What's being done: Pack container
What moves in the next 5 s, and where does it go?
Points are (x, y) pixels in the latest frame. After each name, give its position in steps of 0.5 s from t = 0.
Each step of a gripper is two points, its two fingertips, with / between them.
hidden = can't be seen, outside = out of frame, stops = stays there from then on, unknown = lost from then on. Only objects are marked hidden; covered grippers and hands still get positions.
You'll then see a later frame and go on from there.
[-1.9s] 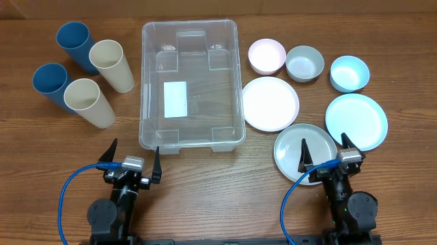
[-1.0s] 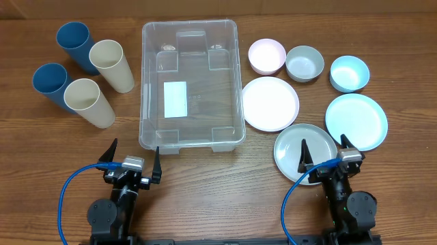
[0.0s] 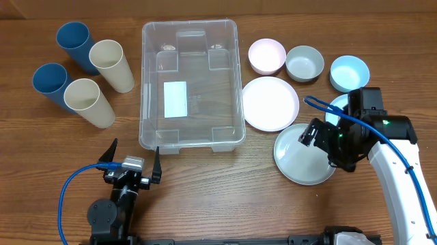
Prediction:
grey plate: (305, 154) (305, 154) (303, 150) (301, 142) (282, 106) (227, 87) (192, 104) (193, 111) (189, 112) stops
pale pink plate: (270, 104) (270, 104) (268, 101) (264, 96) (263, 91) stops
pink bowl: (267, 56) (267, 56) (267, 56) (266, 51) (265, 47) stops
robot's right gripper: (300, 141)/(330, 159) (314, 165)/(330, 186) (318, 171)/(322, 177) (316, 172)/(316, 172) (328, 132)/(328, 132) (246, 88)/(246, 88) (219, 108)/(219, 108) (223, 113)/(224, 113) (212, 115)/(223, 114) (204, 103)/(216, 100) (265, 79)/(280, 83)

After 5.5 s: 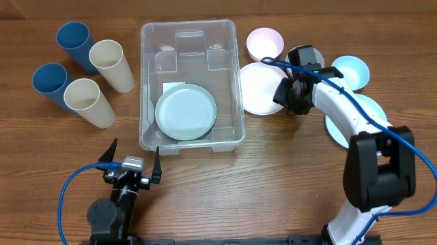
pale pink plate: (263, 88) (257, 94) (272, 73) (213, 78) (186, 89) (181, 104) (179, 111) stops
light blue plate: (356, 122) (356, 122) (356, 122) (356, 122) (356, 122) (356, 122) (356, 122) (356, 122) (356, 122) (356, 121) (332, 117)
robot's right gripper: (278, 100)/(290, 106) (279, 110)/(279, 110) (300, 88)/(300, 88) (279, 61)/(279, 61) (216, 94)/(216, 94) (213, 103)/(213, 103) (203, 104)/(207, 103) (202, 93)/(210, 91) (376, 70)/(383, 79) (355, 140)/(364, 152) (357, 148)/(357, 148)

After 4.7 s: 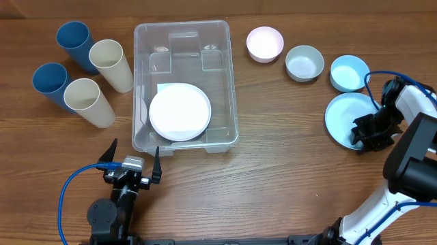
light blue plate: (356, 121) (316, 115) (291, 99) (248, 78) (181, 102) (180, 112) stops
robot's right gripper: (354, 146)/(359, 153) (336, 139)/(336, 139) (317, 116)/(317, 116) (266, 84)/(267, 84) (207, 98)/(207, 98) (203, 107)/(210, 106) (200, 89)/(201, 88) (182, 98)/(182, 97) (181, 109)/(181, 109) (181, 116)/(181, 116) (185, 123)/(185, 123)

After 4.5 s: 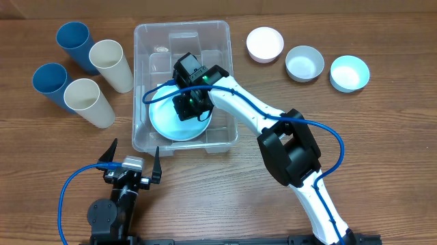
pink bowl: (265, 45) (265, 45) (265, 45) (265, 45) (265, 45) hidden hidden hidden (265, 45) (264, 47) (248, 40)
robot's right gripper: (181, 116)/(181, 116) (185, 123)/(185, 123) (184, 136)/(184, 136) (187, 144)/(187, 144) (207, 103)/(207, 103) (224, 74)/(224, 74) (245, 70)/(245, 70) (238, 94)/(238, 94) (258, 62)/(268, 66) (269, 50)/(277, 55) (273, 66)/(273, 66)

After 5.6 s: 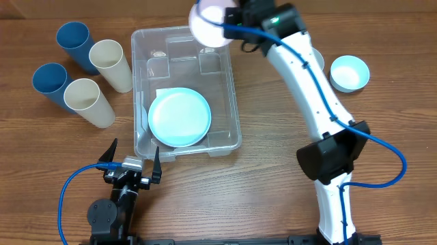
pink bowl: (213, 22) (203, 42) (193, 61) (199, 69) stops
grey bowl: (305, 64) (305, 64) (305, 64) (305, 64) (305, 64) (305, 64) (284, 53) (236, 31) (195, 52) (200, 67) (200, 67)
robot's right gripper: (233, 25)/(233, 25) (211, 59)/(211, 59) (210, 58)/(213, 57) (199, 57)/(206, 55) (294, 37)/(308, 45) (309, 73)/(319, 82) (311, 80)/(311, 80) (226, 36)/(226, 36) (213, 54)/(213, 54) (199, 61)/(212, 59) (327, 25)/(343, 37)

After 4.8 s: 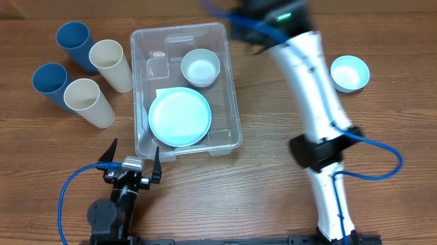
light blue bowl: (350, 73) (350, 73) (343, 78) (276, 30) (221, 44) (203, 65) stops
robot's left gripper: (118, 140)/(156, 147) (118, 140)/(156, 147) (118, 140)/(156, 147) (118, 140)/(156, 147) (118, 140)/(156, 147) (118, 140)/(156, 147) (118, 140)/(156, 147) (118, 140)/(156, 147) (123, 135)/(161, 146) (91, 122)/(143, 136) (68, 60)/(125, 72)
robot's right gripper: (242, 28)/(259, 32) (365, 68)/(377, 82) (351, 96)/(352, 97) (310, 32)/(310, 33) (224, 55)/(224, 55) (209, 60)/(227, 59) (201, 50)/(225, 49) (355, 25)/(385, 51) (401, 31)/(426, 62) stops

